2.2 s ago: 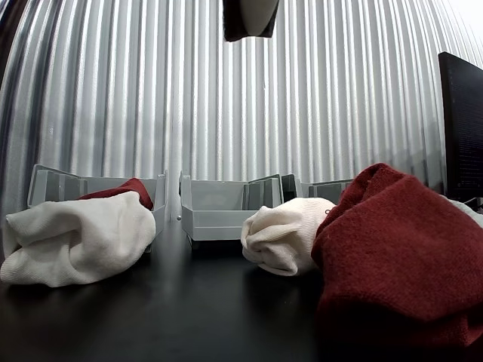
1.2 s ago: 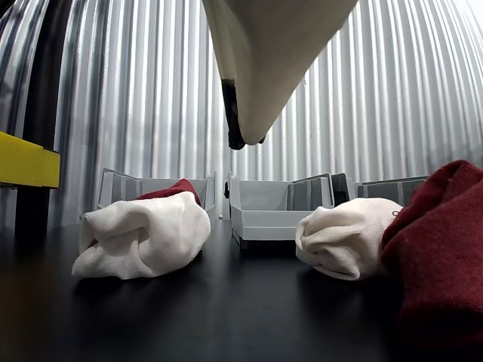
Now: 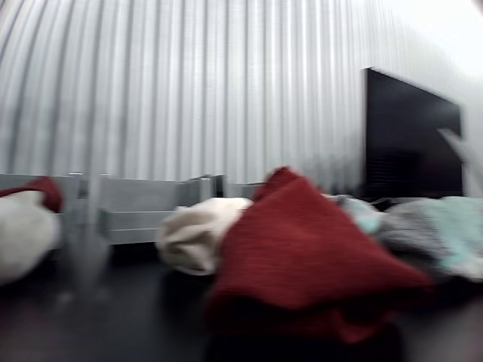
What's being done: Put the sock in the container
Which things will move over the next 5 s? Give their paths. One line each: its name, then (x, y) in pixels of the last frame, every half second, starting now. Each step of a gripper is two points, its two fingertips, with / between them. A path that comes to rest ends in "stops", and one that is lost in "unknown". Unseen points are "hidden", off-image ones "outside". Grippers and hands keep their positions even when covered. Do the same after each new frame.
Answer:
dark red rolled sock: (311, 261) (246, 258) (234, 257) (234, 257) (234, 257) (239, 260) (250, 266) (266, 266) (268, 181) (255, 55) (252, 60)
white robot gripper: outside outside (258, 134)/(242, 132) (255, 130)/(217, 129) (253, 154)/(183, 145) (255, 206)/(183, 188) (255, 238)/(200, 218) (258, 240)/(225, 222) (257, 158)/(243, 145) (249, 44)/(243, 38) (244, 57)/(241, 51)

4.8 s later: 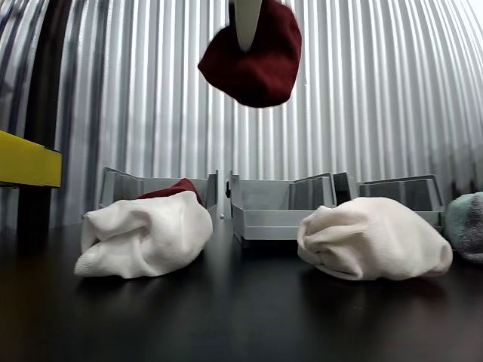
dark red rolled sock: (253, 55) (250, 69) (250, 100) (249, 122) (248, 142) (246, 163) (242, 171) (217, 172) (190, 172) (165, 171) (141, 171)
white robot gripper: (244, 51)/(241, 45) (242, 66)/(241, 60) (242, 97)/(242, 91) (241, 118)/(242, 113) (241, 127)/(243, 122) (241, 133)/(243, 127) (241, 94)/(242, 91) outside outside outside (250, 61)/(236, 63)

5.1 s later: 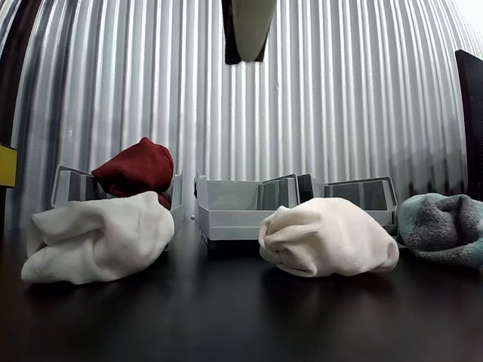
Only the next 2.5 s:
white robot gripper: (250, 61)/(236, 63) (251, 92)/(236, 94) (251, 122)/(235, 125) (252, 145)/(235, 147) (251, 133)/(234, 136) (250, 124)/(234, 127)

